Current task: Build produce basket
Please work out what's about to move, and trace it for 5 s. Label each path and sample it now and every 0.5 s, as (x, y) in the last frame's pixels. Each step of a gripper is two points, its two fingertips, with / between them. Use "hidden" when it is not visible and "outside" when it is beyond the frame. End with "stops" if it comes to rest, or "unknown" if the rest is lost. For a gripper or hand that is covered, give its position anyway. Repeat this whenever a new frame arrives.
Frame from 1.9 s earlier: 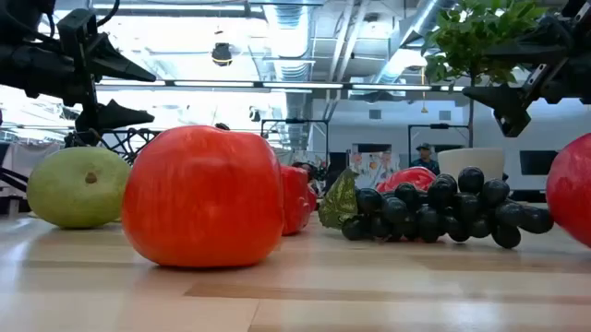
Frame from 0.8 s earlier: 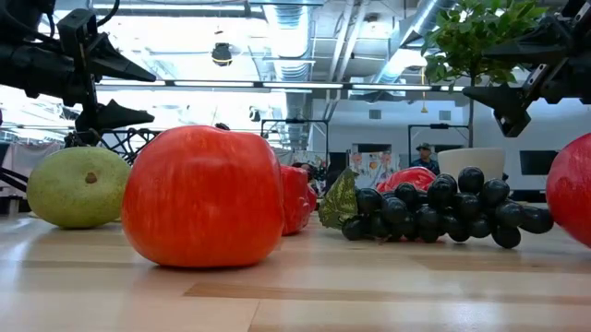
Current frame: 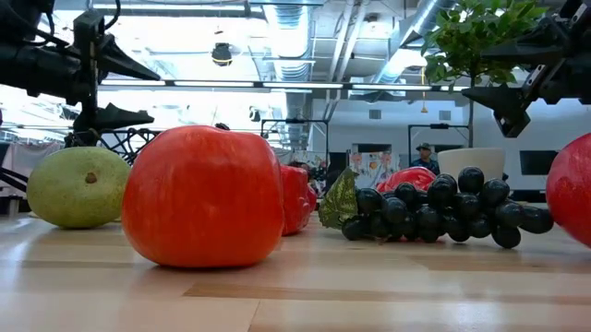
robot's left gripper: (158, 117)/(162, 80) (155, 120)/(164, 86) (164, 79)/(160, 35) outside outside outside outside outside (125, 29)/outside (110, 64)/(127, 43) (116, 73)/(126, 54)
robot's right gripper: (475, 63)/(458, 100) (469, 55)/(456, 98) (471, 12)/(455, 55) (447, 17)/(444, 56) (414, 66)/(426, 87) (425, 125)/(432, 130) (403, 137)/(410, 146) (402, 143)/(410, 149) (418, 133)/(431, 147) (408, 130)/(434, 149) (417, 133)/(437, 147)

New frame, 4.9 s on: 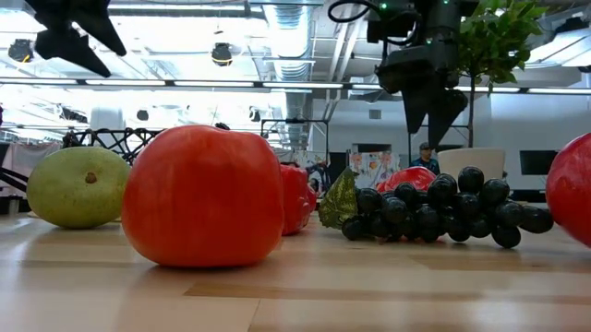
round red fruit: (414, 195) (414, 195) (414, 195) (414, 195) (414, 195) (414, 195) (414, 195) (414, 195) (415, 195) (416, 196) (374, 137)
robot's left gripper: (111, 77)/(125, 57) (120, 67)/(122, 40) (115, 67)/(119, 35) (113, 68)/(119, 35) (116, 68)/(122, 39) (118, 68)/(127, 41) (120, 69)/(128, 43) stops
robot's right gripper: (412, 133)/(434, 148) (423, 123)/(438, 134) (420, 102)/(438, 110) (430, 105)/(448, 109) (437, 143)/(451, 139) (404, 150)/(423, 153) (397, 161)/(416, 166) (393, 159)/(415, 166) (403, 179)/(425, 184) (407, 183)/(424, 187) (387, 153)/(402, 160)

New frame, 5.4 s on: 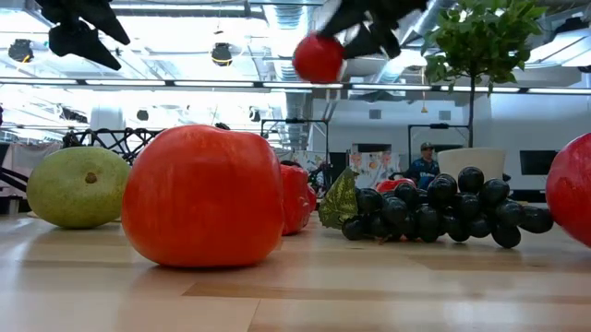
round red fruit: (319, 59) (272, 0) (245, 6) (214, 91) hidden hidden hidden hidden hidden hidden hidden
robot's left gripper: (121, 69)/(128, 46) (127, 63)/(133, 41) (123, 56)/(128, 33) (122, 56)/(128, 34) stops
robot's right gripper: (315, 38)/(328, 57) outside outside/(256, 11) (215, 75)/(227, 93) (192, 122)/(209, 133) (196, 155)/(215, 161) (196, 157)/(218, 164) (194, 156)/(219, 164) (210, 110)/(234, 123) (321, 72)/(338, 84) (383, 92)/(398, 93)

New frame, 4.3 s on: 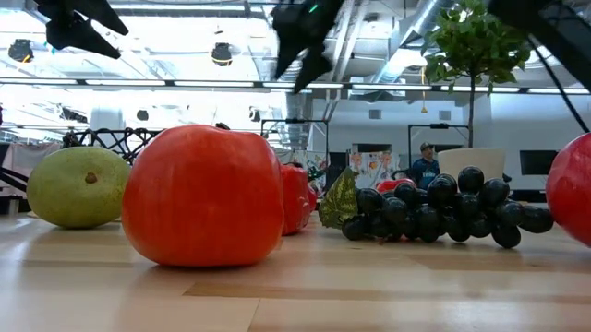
robot's right gripper: (276, 80)/(295, 95) (360, 65)/(373, 71) (388, 150)/(405, 152) (389, 184)/(404, 187) (388, 187)/(402, 192) (391, 186)/(401, 190) (392, 182)/(397, 184) (385, 146)/(385, 150) (407, 170)/(383, 165) (418, 196)/(388, 190) (414, 215)/(396, 209)

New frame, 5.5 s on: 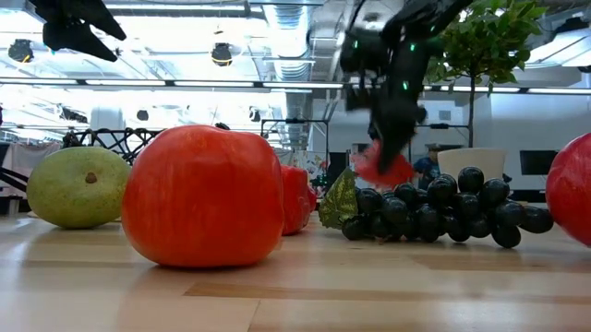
robot's right gripper: (375, 170)/(371, 171) outside/(290, 10) outside (215, 55)/(224, 79) (194, 131)/(211, 143) (198, 151)/(215, 160) (198, 151)/(217, 162) (229, 118)/(245, 133) (337, 38)/(341, 77) outside outside

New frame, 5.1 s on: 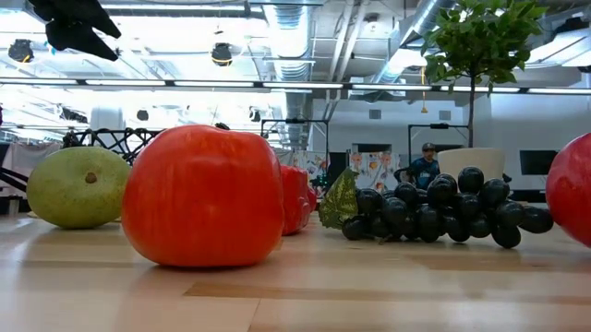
robot's right gripper: outside outside (521, 10)/(534, 36) (521, 41)/(536, 57) (552, 25)/(562, 54) (539, 41)/(544, 68) outside outside outside outside outside

